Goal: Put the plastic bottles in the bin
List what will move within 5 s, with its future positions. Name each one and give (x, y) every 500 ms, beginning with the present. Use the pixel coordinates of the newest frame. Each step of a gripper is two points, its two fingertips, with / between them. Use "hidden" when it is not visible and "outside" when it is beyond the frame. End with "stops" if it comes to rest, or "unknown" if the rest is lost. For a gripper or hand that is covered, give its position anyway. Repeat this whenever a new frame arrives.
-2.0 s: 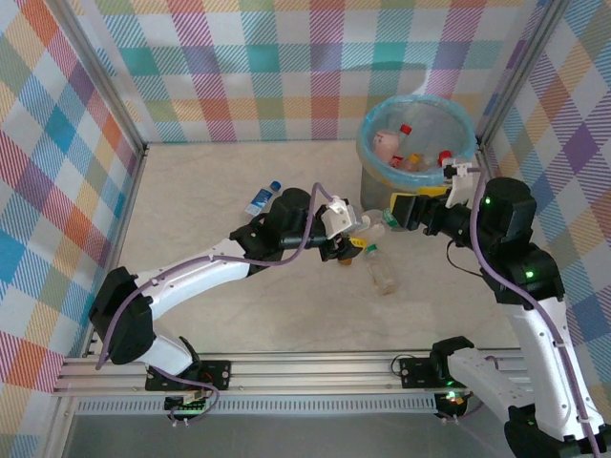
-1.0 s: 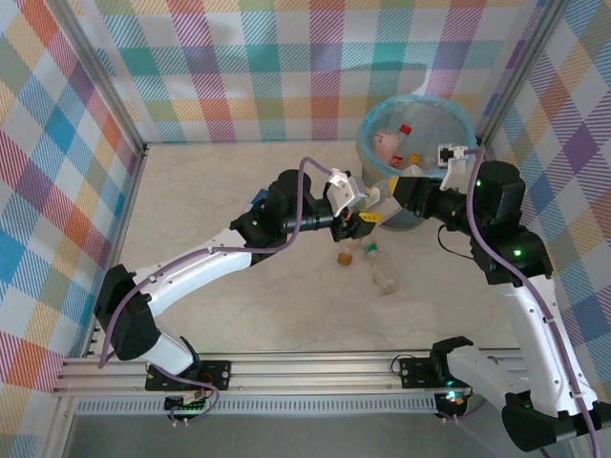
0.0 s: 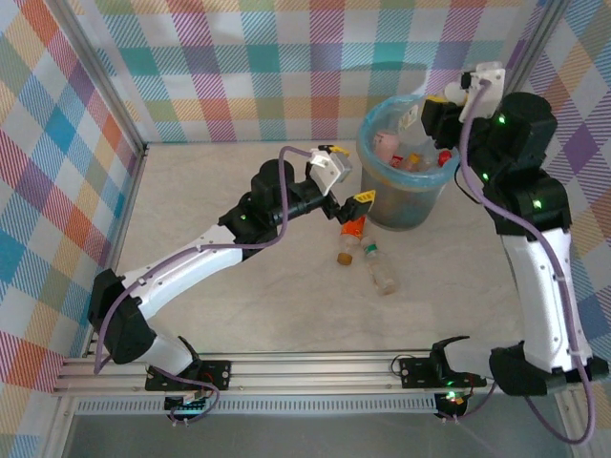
bottle with blue cap and label: hidden hidden hidden (261, 201) (261, 201) (261, 201) (261, 201) (261, 201) (260, 201) (259, 195) (256, 166)
robot's left gripper: (348, 155)/(372, 190) (306, 151)/(338, 174) (289, 159)/(322, 177) (261, 158)/(295, 169) (246, 167)/(280, 174) (218, 165)/(252, 165) (224, 182)/(254, 180) (242, 200)/(268, 202) (251, 213)/(270, 216) (252, 216)/(267, 218) (246, 186)/(262, 190)
robot's right gripper: (431, 98)/(449, 95) (411, 109)/(427, 105) (401, 112)/(423, 103) (404, 117)/(421, 111) (400, 149)/(423, 145) (392, 136)/(425, 135) (356, 143)/(388, 137) (340, 159)/(370, 150) (339, 161)/(369, 151) (347, 163)/(377, 153) (333, 166)/(361, 156)

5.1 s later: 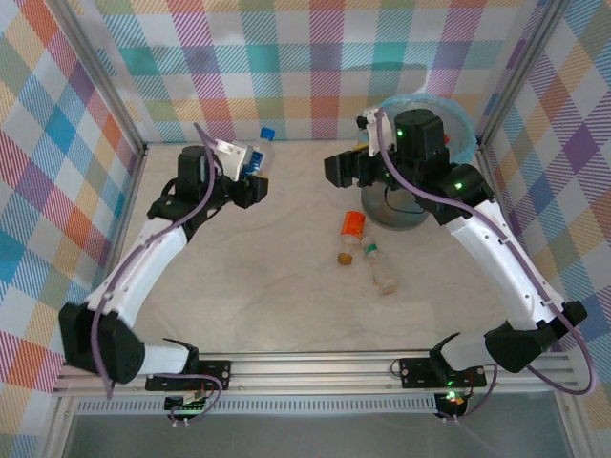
bottle with blue cap and label: (256, 160) (275, 164) (294, 168) (309, 172) hidden hidden hidden (393, 151) hidden hidden hidden
robot's left gripper: (251, 174)/(267, 181) (285, 181)/(297, 196) (296, 187)/(307, 205) (294, 163)/(315, 195) (302, 150)/(326, 175) (307, 154)/(332, 172) (304, 158)/(330, 175) (300, 160)/(328, 176) (299, 177)/(327, 189) (308, 213)/(334, 221) (351, 257)/(382, 264)
robot's right gripper: (325, 162)/(352, 152) (301, 153)/(317, 144) (303, 152)/(308, 148) (326, 132)/(333, 127) (400, 85)/(412, 80) (412, 103)/(422, 98) (411, 111)/(434, 99) (401, 117)/(422, 107) (383, 142)/(401, 135) (384, 125)/(408, 119) (409, 149)/(435, 146)

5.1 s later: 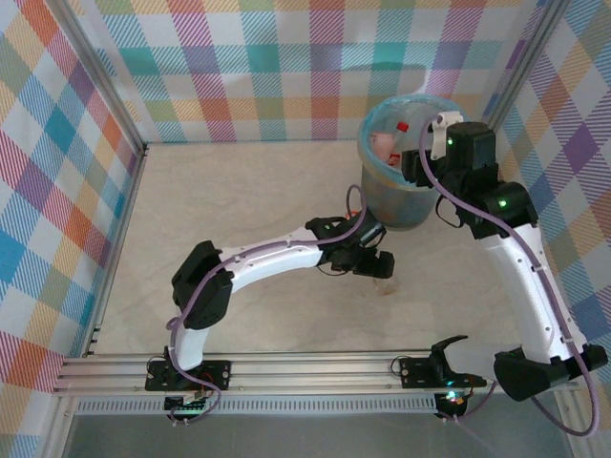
clear bottle with green neck band: (379, 266) (379, 266) (377, 266) (373, 265) (358, 255) (348, 233) (350, 217) (355, 204) (374, 168) (400, 139) hidden
robot's left gripper: (352, 264)/(384, 268) (370, 278)/(403, 277) (365, 282)/(390, 284) (363, 284)/(382, 286) (349, 278)/(368, 282) (332, 256)/(349, 267) (342, 232)/(358, 246) (341, 216)/(357, 229) (334, 179)/(366, 201) (340, 158)/(373, 176) (328, 158)/(360, 168)
robot's right gripper: (410, 155)/(437, 152) (407, 178)/(432, 175) (406, 181)/(431, 177) (406, 178)/(432, 175) (397, 177)/(421, 173) (369, 171)/(388, 167) (347, 172)/(362, 170) (346, 170)/(354, 169) (363, 133)/(375, 129) (401, 91)/(418, 85) (401, 114)/(415, 107)

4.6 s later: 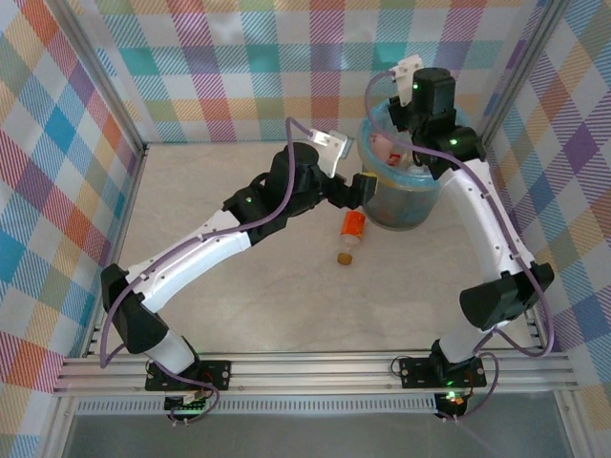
bottle with orange label: (350, 237) (350, 237) (350, 237) (350, 237) (350, 237) (350, 237) (350, 237) (349, 236) (343, 234) (319, 219) (277, 204)
robot's left gripper: (338, 159)/(371, 175) (327, 161)/(359, 171) (325, 168)/(356, 178) (319, 169)/(350, 178) (314, 181)/(344, 185) (324, 209)/(351, 210) (331, 229)/(357, 232) (333, 244)/(356, 248) (335, 247)/(351, 249) (313, 231)/(331, 233) (268, 216)/(287, 220)
robot's right gripper: (401, 96)/(418, 90) (400, 113)/(414, 106) (394, 118)/(416, 107) (398, 126)/(425, 116) (413, 135)/(440, 128) (409, 141)/(434, 138) (407, 133)/(437, 132) (403, 142)/(432, 141) (398, 148)/(426, 147) (369, 150)/(393, 149) (308, 160)/(321, 152)

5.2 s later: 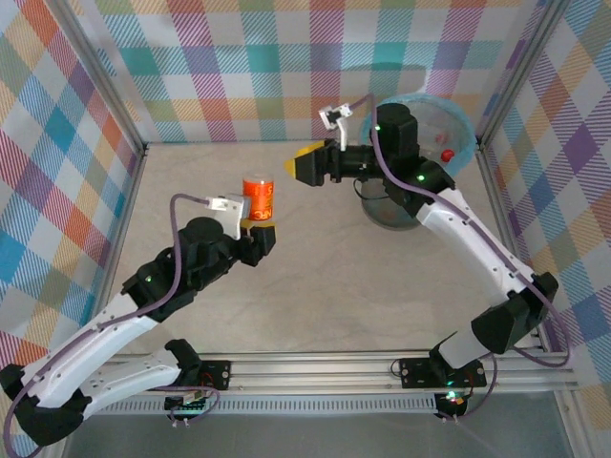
bottle with orange label: (258, 208) (262, 212) (270, 212) (288, 176) (357, 150) (414, 132) (417, 146) (411, 157) (405, 164) stops
robot's left gripper: (254, 219)/(273, 225) (257, 222)/(274, 230) (264, 222)/(281, 231) (265, 192)/(298, 209) (320, 150)/(352, 166) (349, 142)/(380, 149) (344, 155)/(373, 159) (344, 155)/(373, 159) (336, 161)/(365, 165) (297, 152)/(327, 152) (199, 176)/(237, 176)
robot's right gripper: (286, 165)/(297, 155) (263, 185)/(272, 173) (261, 193)/(267, 183) (281, 160)/(293, 147) (378, 91)/(402, 81) (406, 105)/(429, 96) (411, 123)/(432, 117) (398, 130)/(429, 123) (397, 130)/(417, 126) (392, 123)/(412, 120) (416, 161)/(438, 160)

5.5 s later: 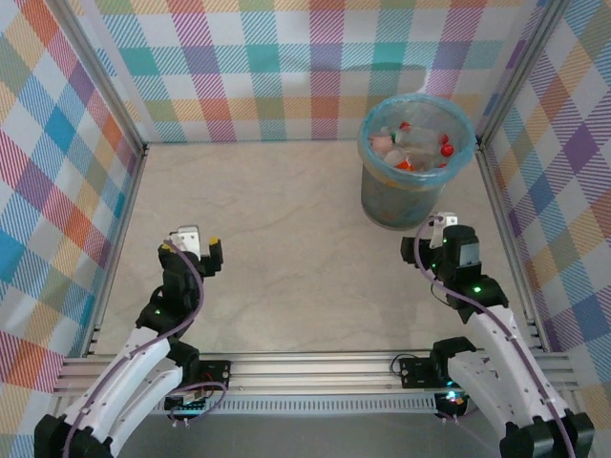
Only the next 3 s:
robot's left gripper: (176, 242)/(209, 239) (176, 238)/(206, 234) (194, 232)/(222, 231) (195, 232)/(225, 230) (192, 227)/(223, 223) stops
robot's right gripper: (408, 238)/(431, 238) (405, 238)/(430, 236) (407, 230)/(429, 229) (408, 220)/(436, 220) (407, 221)/(438, 222) (403, 219)/(434, 219) (403, 219)/(433, 219)

